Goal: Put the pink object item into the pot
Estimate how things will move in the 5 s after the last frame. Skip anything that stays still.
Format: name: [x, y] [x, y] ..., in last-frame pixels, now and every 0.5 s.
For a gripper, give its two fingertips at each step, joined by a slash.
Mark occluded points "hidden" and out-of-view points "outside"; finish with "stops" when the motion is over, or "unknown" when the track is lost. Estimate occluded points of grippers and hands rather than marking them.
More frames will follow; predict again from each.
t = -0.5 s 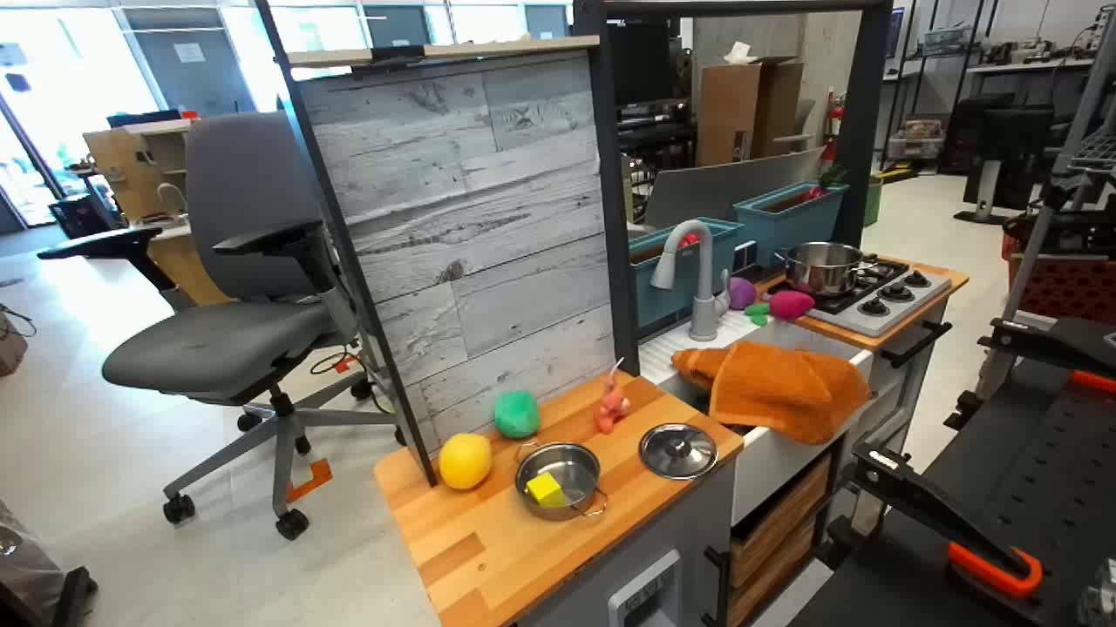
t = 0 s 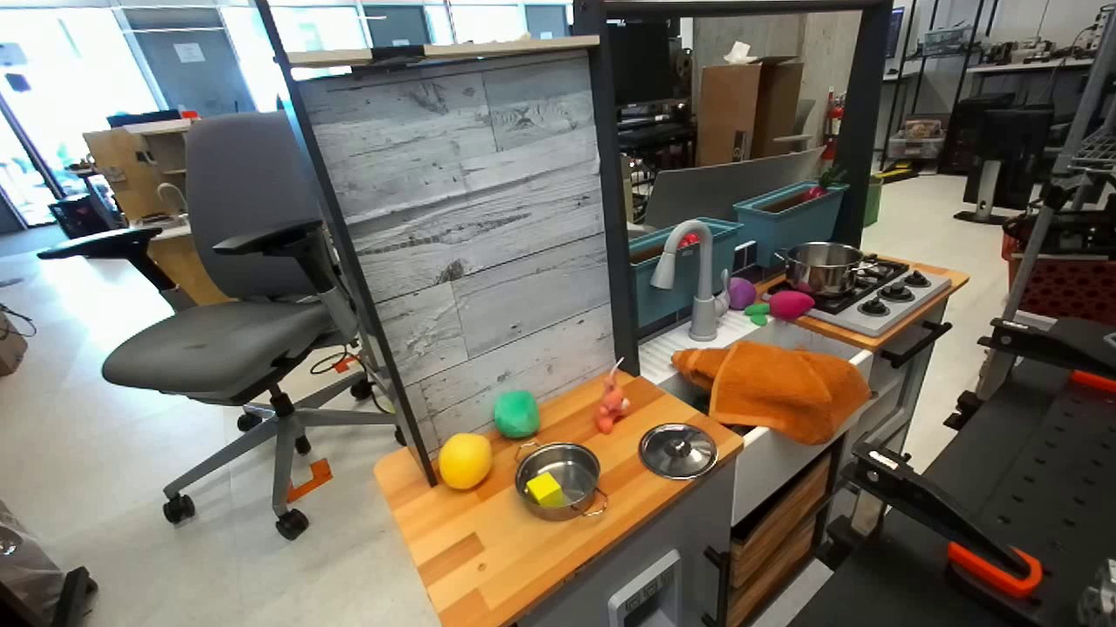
gripper: outside outside outside [948, 74]/[979, 65] [800, 170]/[776, 171] [706, 224]/[665, 238] [687, 259]/[644, 282] [683, 308]/[636, 335] [673, 338]/[625, 365] [662, 354]/[614, 381] [652, 377]/[606, 406]

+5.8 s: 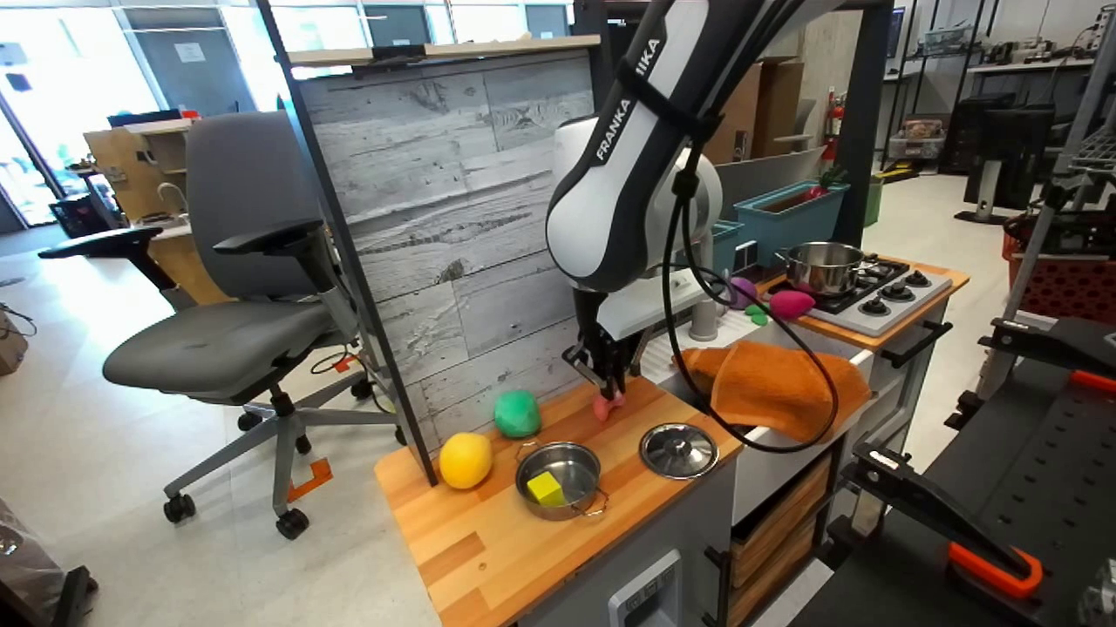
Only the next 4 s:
pink plush toy: [609, 394] [659, 366] [728, 286] [772, 211] [791, 189] [806, 179] [825, 176] [826, 211] [825, 268]
gripper: [618, 389]/[608, 395] [661, 368]/[655, 372] [736, 281]/[729, 285] [787, 206]/[780, 208] [806, 184]/[798, 184] [815, 178]/[808, 177] [834, 172]/[827, 172] [848, 170]/[818, 170] [859, 162]/[803, 162]

